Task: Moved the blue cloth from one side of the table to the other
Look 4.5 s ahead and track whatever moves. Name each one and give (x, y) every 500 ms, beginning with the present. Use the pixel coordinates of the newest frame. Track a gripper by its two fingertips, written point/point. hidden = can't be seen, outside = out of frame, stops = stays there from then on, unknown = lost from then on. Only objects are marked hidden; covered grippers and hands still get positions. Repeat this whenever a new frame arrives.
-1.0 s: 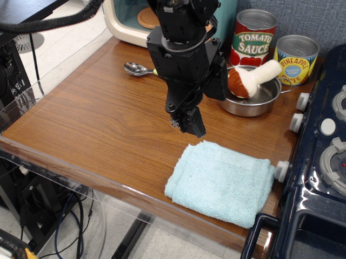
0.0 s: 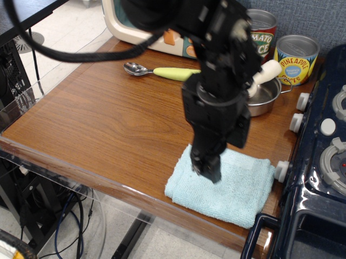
light blue cloth: (221, 182) (221, 180) (222, 178) (192, 141) (156, 110) (124, 89) (98, 82) (97, 83) (98, 87) (98, 87)
black robot gripper: (213, 182)/(217, 179) (214, 192)/(217, 188) (214, 201)/(217, 196) (187, 160)/(190, 156) (154, 127)/(156, 123) (124, 104)/(125, 101) (101, 95)/(102, 91) (100, 94)/(101, 90) (104, 87)/(105, 84) (102, 80)/(103, 77)

